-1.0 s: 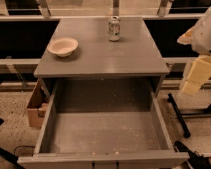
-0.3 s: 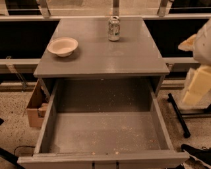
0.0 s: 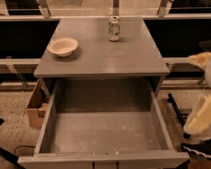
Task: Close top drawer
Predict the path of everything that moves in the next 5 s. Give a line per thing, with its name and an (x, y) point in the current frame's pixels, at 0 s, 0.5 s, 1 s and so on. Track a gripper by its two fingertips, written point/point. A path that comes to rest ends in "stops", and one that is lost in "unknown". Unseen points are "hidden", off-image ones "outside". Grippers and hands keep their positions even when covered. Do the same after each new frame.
grey top drawer with black handle: (104, 125) (104, 125) (104, 125) (104, 125) (104, 125) (104, 125) (104, 125) (104, 117) (104, 110) (103, 106) (103, 103)
white robot gripper with yellow fingers: (188, 58)/(188, 131) (179, 105)/(173, 160) (167, 155)/(165, 168) outside outside outside (119, 168)/(120, 168) (114, 167)/(115, 168) (112, 160)/(112, 163) (110, 151)/(110, 154) (109, 141)/(109, 144)

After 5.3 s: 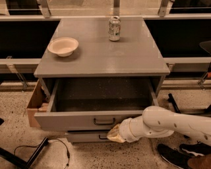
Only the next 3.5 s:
grey top drawer with black handle: (103, 100) (103, 95) (103, 87) stops
white robot gripper with yellow fingers: (107, 135)/(108, 138) (108, 127)/(108, 129) (108, 124)/(109, 126) (110, 115)/(111, 118) (112, 112)/(112, 114) (112, 116)/(113, 118) (115, 127)/(117, 129) (128, 127)/(131, 129)

